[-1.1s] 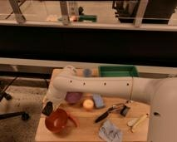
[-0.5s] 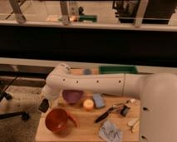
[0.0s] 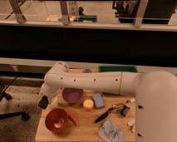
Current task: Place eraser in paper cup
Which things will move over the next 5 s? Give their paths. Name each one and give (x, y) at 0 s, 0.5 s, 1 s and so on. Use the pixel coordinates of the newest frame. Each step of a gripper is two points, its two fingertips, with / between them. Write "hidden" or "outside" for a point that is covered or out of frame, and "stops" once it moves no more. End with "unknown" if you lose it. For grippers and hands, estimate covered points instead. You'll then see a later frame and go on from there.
black eraser: (44, 102) (44, 102) (44, 102) (44, 102) (44, 102) (44, 102) (44, 102) (44, 102) (46, 104) (50, 109) (53, 116)
robot's right gripper: (44, 99)/(43, 99) (44, 99)/(43, 99) (44, 99)/(43, 99) (44, 99)/(43, 99) (44, 99)/(43, 99) (44, 99)/(43, 99) (45, 100)/(42, 98) (50, 103)/(37, 95) (53, 104)/(34, 93) stops

